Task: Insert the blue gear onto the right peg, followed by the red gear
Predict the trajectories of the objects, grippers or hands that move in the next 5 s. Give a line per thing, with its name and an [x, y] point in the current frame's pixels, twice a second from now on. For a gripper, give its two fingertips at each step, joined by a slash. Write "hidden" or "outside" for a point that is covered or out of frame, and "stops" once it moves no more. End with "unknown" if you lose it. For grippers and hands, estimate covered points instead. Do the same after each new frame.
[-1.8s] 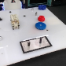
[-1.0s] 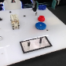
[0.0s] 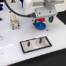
blue gear: [41, 26] [41, 26] [41, 26] [42, 26] [45, 23] [48, 25] [47, 28] [45, 33] [43, 37] [42, 38] [42, 37]
robot gripper with green pads: [36, 25]/[50, 22] [35, 28]/[49, 26] [36, 28]/[48, 26] [38, 28]/[47, 26] [40, 26]/[50, 24] [43, 27]/[54, 25] [41, 31]/[54, 29] [39, 36]/[51, 33] [37, 40]/[49, 37] [36, 41]/[48, 38] [37, 40]/[49, 38]

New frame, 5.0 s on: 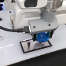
blue gear: [42, 37] [42, 36] [41, 37] [42, 37] [42, 37] [42, 38] [42, 38] [42, 38] [42, 39] [41, 40] [41, 42]
robot gripper with green pads: [37, 40]/[49, 38] [37, 39]/[49, 37] [36, 40]/[48, 37] [36, 40]/[48, 37] [36, 41]/[49, 38] [36, 41]/[49, 38] [37, 41]/[49, 38] [37, 41]/[49, 38] [37, 41]/[49, 39] [36, 43]/[48, 40] [35, 44]/[47, 41]

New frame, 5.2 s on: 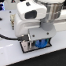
red gear: hidden hidden hidden [41, 19] [41, 19] [41, 19] [41, 19] [41, 19] [41, 19] [43, 18] [46, 14]
robot gripper with green pads: [35, 44]/[47, 42] [34, 43]/[50, 40] [33, 35]/[51, 32] [33, 26]/[50, 24] [33, 20]/[47, 18] [36, 18]/[49, 16] [37, 20]/[49, 18] [36, 20]/[48, 18] [38, 20]/[47, 18] [40, 19]/[46, 18] [43, 15]/[49, 14]

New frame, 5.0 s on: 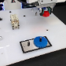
red gear: [46, 14] [47, 13] [48, 12] [50, 13] [52, 18] [50, 25] [47, 30] [43, 34] [42, 36] [42, 38] [41, 39]
robot gripper with green pads: [43, 15]/[49, 14] [44, 14]/[51, 13] [44, 13]/[52, 12] [46, 15]/[55, 13] [47, 21]/[56, 18] [45, 28]/[55, 26] [42, 33]/[52, 31] [39, 37]/[48, 35] [38, 38]/[47, 36] [38, 40]/[46, 38] [37, 41]/[46, 39]

